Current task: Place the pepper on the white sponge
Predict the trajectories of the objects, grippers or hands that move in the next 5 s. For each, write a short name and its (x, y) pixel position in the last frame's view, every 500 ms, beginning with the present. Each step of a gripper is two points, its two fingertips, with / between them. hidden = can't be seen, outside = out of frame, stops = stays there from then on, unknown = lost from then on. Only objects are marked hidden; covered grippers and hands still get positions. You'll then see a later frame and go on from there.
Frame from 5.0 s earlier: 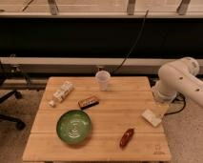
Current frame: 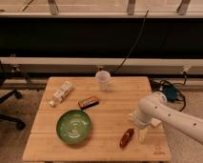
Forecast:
dark red pepper: (127, 138) (127, 138) (127, 138) (127, 138) (126, 137) (125, 137) (124, 136) (124, 135) (123, 135) (122, 134) (121, 133)
robot's right gripper: (137, 140)/(125, 121) (137, 141)/(124, 122) (136, 143)/(123, 123) (134, 145)/(121, 125) (132, 146)/(119, 128) (127, 141)/(122, 135) (127, 137)/(124, 134) (126, 140)/(120, 132) (128, 140)/(119, 129) (125, 137)/(120, 131) (124, 136)/(119, 130)

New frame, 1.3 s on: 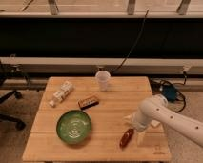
dark red pepper: (127, 138) (126, 138) (125, 137) (125, 136) (124, 136) (123, 135) (122, 134) (122, 133) (121, 133) (124, 126) (128, 121)
robot's right gripper: (135, 143)/(122, 123) (133, 146)/(119, 126) (129, 143)/(120, 132) (126, 137)/(125, 136) (127, 138)/(121, 132) (129, 141)/(119, 128) (125, 138)/(120, 131) (124, 136)/(119, 130) (122, 134)/(121, 132) (123, 127)/(122, 125) (128, 121)/(127, 120)

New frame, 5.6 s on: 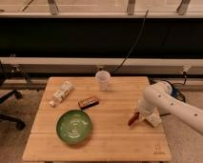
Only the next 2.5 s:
dark red pepper: (135, 118) (139, 116) (143, 116) (145, 116) (139, 121) (135, 122)
robot's right gripper: (135, 119)/(134, 117) (140, 117)/(139, 116) (147, 121)/(141, 111) (152, 124)/(142, 108) (153, 124)/(143, 108) (155, 124)/(145, 106)

